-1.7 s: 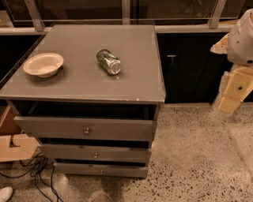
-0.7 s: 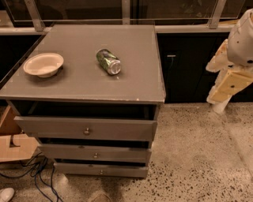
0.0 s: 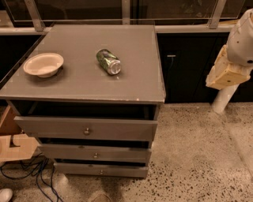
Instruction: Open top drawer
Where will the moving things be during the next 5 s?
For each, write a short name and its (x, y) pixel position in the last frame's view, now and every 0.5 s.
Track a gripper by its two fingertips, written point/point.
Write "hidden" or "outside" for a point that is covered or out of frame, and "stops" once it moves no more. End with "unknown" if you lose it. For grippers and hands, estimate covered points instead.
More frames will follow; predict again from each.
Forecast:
robot gripper with yellow fingers: (207, 85)/(206, 81) (202, 95)/(202, 90) (190, 111)/(190, 106) (171, 128)/(172, 123) (150, 132)/(151, 127) (144, 134)/(145, 130) (137, 137)/(139, 132) (132, 138)/(133, 133) (127, 139)/(128, 134) (123, 135)/(125, 130) (121, 130)/(122, 127)

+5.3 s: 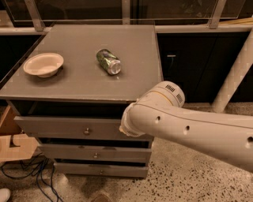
robot gripper with yellow fingers: (121, 130)/(122, 127) (120, 130)/(122, 127) (120, 131)/(122, 126) (118, 143)/(124, 116) (118, 154)/(128, 105) (117, 153)/(127, 105) (117, 152)/(124, 105) (119, 154)/(125, 107) (121, 158)/(127, 111) (123, 161)/(129, 114) (126, 164)/(132, 116)

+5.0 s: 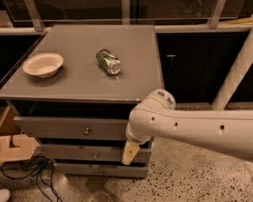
robot gripper with yellow fingers: (126, 164)/(132, 116) (124, 159)/(133, 110) (121, 159)/(128, 110) (117, 159)/(124, 111) (116, 160)/(122, 112) (117, 162)/(123, 113) (120, 165)/(125, 115) (117, 162)/(121, 114) (117, 161)/(119, 113) (117, 163)/(120, 115) (119, 169)/(122, 119)

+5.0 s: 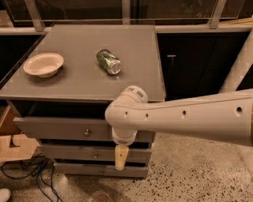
robot gripper with yellow fingers: (119, 169)/(122, 119) (120, 170)/(122, 120) (120, 170)/(123, 120) (122, 172)/(125, 121) (125, 174)/(128, 122) (131, 178)/(134, 125) (137, 182)/(141, 127) (129, 179)/(133, 126) (127, 175)/(131, 122) (126, 176)/(130, 123) (125, 172)/(129, 120)

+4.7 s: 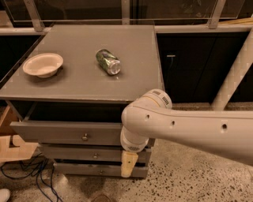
gray top drawer: (86, 123) (86, 123) (86, 123) (86, 123) (86, 123) (86, 123) (86, 125) (85, 126) (85, 128) (85, 129) (84, 131)
robot gripper with yellow fingers: (125, 176)/(130, 123) (125, 170)/(129, 118) (124, 164)/(128, 113) (122, 166)/(125, 115) (119, 165)/(122, 113) (117, 159)/(120, 115) (118, 148)/(120, 125) (119, 141)/(120, 131) (119, 143)/(120, 134) (119, 146)/(121, 136) (119, 148)/(121, 138)

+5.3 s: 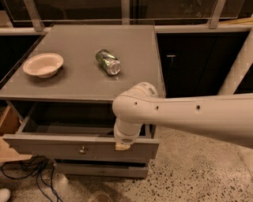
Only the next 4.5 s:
gray top drawer: (84, 131) (84, 133) (83, 134) (83, 134) (83, 135) (82, 137) (82, 138) (82, 139) (81, 140) (81, 141)
robot gripper with yellow fingers: (120, 150)/(122, 140) (120, 151)/(122, 142) (121, 153)/(123, 144) (122, 154)/(124, 145) (122, 156)/(124, 147) (123, 159)/(125, 150) (123, 160)/(125, 151) (123, 163)/(125, 153) (123, 167)/(126, 154) (123, 169)/(126, 154)

